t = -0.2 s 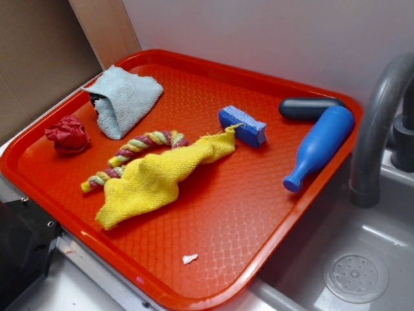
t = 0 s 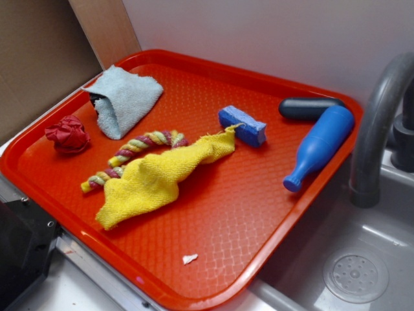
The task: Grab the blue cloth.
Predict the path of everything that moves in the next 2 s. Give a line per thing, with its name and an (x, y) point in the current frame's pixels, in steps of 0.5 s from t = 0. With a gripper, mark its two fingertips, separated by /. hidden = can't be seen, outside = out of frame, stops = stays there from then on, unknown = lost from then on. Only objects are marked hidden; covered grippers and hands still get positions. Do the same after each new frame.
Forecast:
black robot gripper: outside (40, 40)/(74, 62) (91, 79)/(121, 95) (99, 99)/(120, 111) (103, 111)/(119, 121)

